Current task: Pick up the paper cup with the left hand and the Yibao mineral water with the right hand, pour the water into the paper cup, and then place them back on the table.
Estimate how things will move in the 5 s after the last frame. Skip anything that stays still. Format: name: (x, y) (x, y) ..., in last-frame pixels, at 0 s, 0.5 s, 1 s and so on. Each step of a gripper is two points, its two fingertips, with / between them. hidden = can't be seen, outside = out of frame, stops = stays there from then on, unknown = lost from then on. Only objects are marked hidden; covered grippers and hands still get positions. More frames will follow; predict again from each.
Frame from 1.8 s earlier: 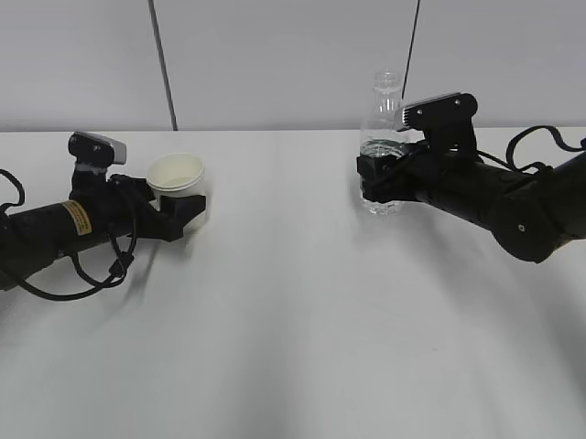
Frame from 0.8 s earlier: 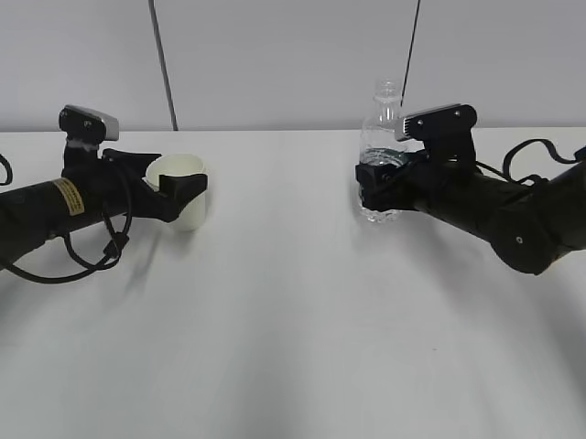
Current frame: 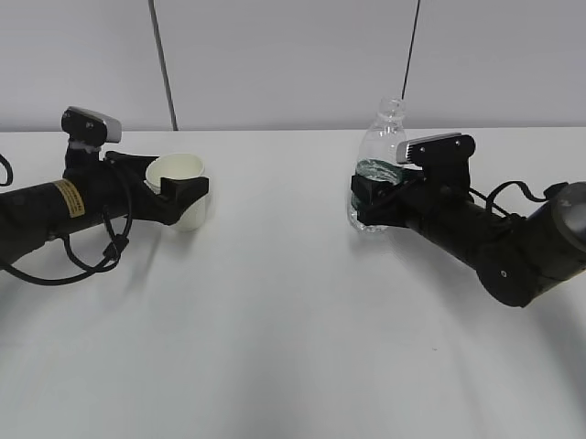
robot's left gripper: (173, 169)/(201, 183) (173, 169)/(201, 183) (173, 169)/(201, 183) (173, 169)/(202, 184) (174, 170)/(202, 184) (174, 170)/(202, 185) (174, 169)/(203, 184) (176, 161)/(204, 176) (171, 139)/(200, 154) (169, 140)/(199, 153) (152, 115)/(185, 128)
robot's right gripper: (360, 182)/(390, 175) (359, 182)/(389, 175) (356, 186)/(386, 178) (349, 193)/(385, 182) (351, 177)/(388, 166) (354, 147)/(393, 136) (360, 114)/(401, 102) (363, 103)/(405, 92) (369, 86)/(413, 74) (378, 67)/(424, 53) (385, 59)/(433, 44)

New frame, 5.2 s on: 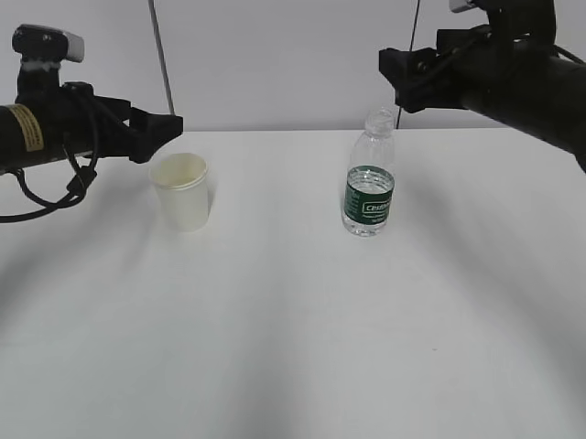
robot's left gripper: (141, 112)/(175, 123) (59, 102)/(104, 105) outside/(42, 132) outside/(17, 204) outside outside outside outside stops
robot's right gripper: (390, 60)/(438, 44) (417, 62)/(468, 45) (460, 105)/(514, 89) (508, 140)/(569, 130) (549, 190)/outside outside outside outside stops

